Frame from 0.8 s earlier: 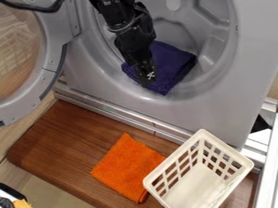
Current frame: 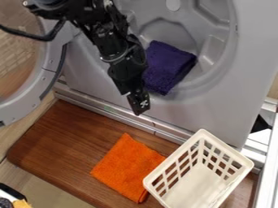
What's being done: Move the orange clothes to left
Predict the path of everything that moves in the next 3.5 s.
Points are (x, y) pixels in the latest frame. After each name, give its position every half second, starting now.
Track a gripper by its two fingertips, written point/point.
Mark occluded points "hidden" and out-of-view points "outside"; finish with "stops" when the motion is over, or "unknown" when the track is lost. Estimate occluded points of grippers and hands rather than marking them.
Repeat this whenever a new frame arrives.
orange cloth: (129, 168) (129, 168) (129, 168) (129, 167) (129, 167) (117, 157) (104, 148) (90, 141)
black robot gripper: (139, 114)/(136, 112) (138, 139)/(134, 137) (136, 164)/(132, 162) (135, 177)/(131, 174) (135, 182)/(131, 179) (120, 164)/(116, 161) (105, 151)/(101, 149) (90, 147)/(86, 144)

